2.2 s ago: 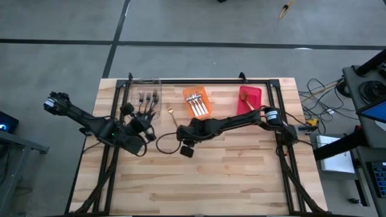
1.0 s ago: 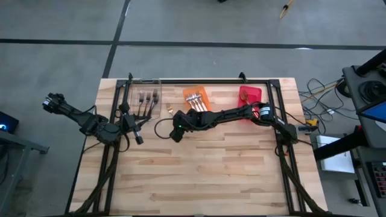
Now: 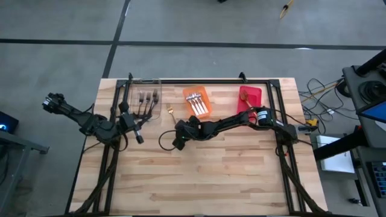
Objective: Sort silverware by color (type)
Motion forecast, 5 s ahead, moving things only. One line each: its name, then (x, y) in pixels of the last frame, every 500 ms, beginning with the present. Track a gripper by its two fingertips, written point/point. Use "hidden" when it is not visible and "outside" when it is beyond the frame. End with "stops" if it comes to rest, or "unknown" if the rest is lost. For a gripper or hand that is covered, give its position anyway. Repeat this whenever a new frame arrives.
gold fork: (174, 119) (174, 119) (174, 119) (178, 124) (186, 132) (192, 137) (193, 138) (193, 137) (194, 138) (194, 140) hidden
robot's right gripper: (177, 132)/(180, 128) (180, 137)/(184, 132) (178, 132)/(182, 128) (181, 133)/(182, 132) (195, 138)/(195, 138) (214, 151)/(215, 149) (212, 144)/(213, 139) (189, 142)/(189, 137) (197, 142)/(198, 137) (199, 144)/(199, 143) (200, 139)/(200, 138)

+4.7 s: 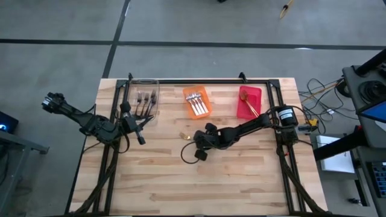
gold fork: (194, 140) hidden hidden hidden (256, 105) (255, 105) (253, 105) stops
robot's left gripper: (154, 115)/(154, 116) (154, 115)/(154, 115) (158, 116)/(158, 116) (162, 118)/(162, 118) (159, 113)/(159, 113) (158, 104)/(158, 104) (155, 91)/(155, 91) stops
robot's right gripper: (198, 143)/(198, 143) (205, 131)/(205, 131) (222, 110)/(222, 109) (244, 102)/(244, 102) (257, 102)/(258, 102) (252, 105)/(252, 104) (249, 107)/(250, 107) (249, 104)/(249, 104) stops

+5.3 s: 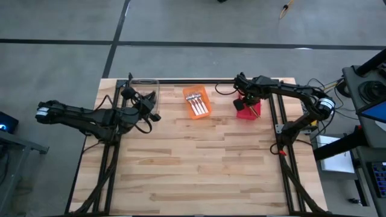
robot's right gripper: (249, 103)/(249, 103) (248, 104)/(248, 104) (248, 103)/(248, 103) (247, 104)/(249, 103) (246, 103)/(249, 102) (246, 98)/(248, 97) (246, 94)/(249, 93) stops

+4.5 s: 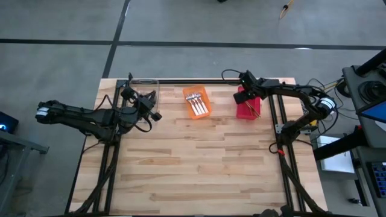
gold fork: (250, 105) (250, 105) (250, 105) (250, 104) (249, 104) (249, 101) (249, 96) (250, 92) stops
robot's right gripper: (244, 95)/(247, 94) (243, 94)/(246, 93) (244, 96)/(247, 95) (245, 95)/(246, 95) (245, 94)/(245, 94) (247, 90)/(247, 90) (249, 88)/(249, 88) (251, 85)/(251, 85) (252, 86)/(252, 85) stops

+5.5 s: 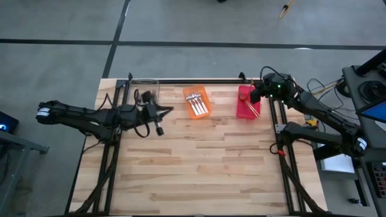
gold fork: (249, 90) (241, 91) (238, 95) (237, 97) (237, 98) (237, 91) (238, 81) stops
robot's left gripper: (172, 106)/(172, 106) (193, 107)/(193, 107) (221, 96)/(221, 98) (238, 96)/(237, 102) (240, 99)/(240, 99) (242, 97)/(242, 97) (240, 80)/(240, 80) (240, 79)/(240, 79) (239, 79)/(239, 79) (239, 78)/(240, 80) (237, 79)/(241, 86)
robot's right gripper: (254, 84)/(254, 84) (248, 83)/(248, 83) (243, 88)/(243, 87) (243, 89)/(243, 89) (243, 89)/(243, 89) (243, 88)/(244, 85) (243, 83)/(246, 80) (236, 79)/(239, 76) (234, 76)/(234, 76) stops

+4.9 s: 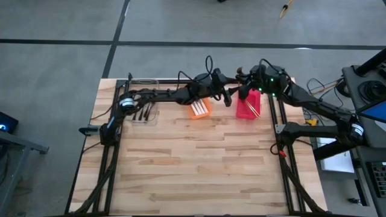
gold fork: (239, 79) (242, 85) (249, 98) (252, 102) (254, 104) (253, 106) stops
robot's left gripper: (238, 80)/(241, 86) (228, 78)/(231, 86) (195, 79)/(198, 87) (182, 81)/(185, 88) stops
robot's right gripper: (236, 76)/(236, 76) (240, 75)/(240, 74) (240, 91)/(240, 91) (247, 101)/(247, 101) (251, 100)/(251, 100) (249, 103)/(250, 103) (247, 101)/(247, 101) stops

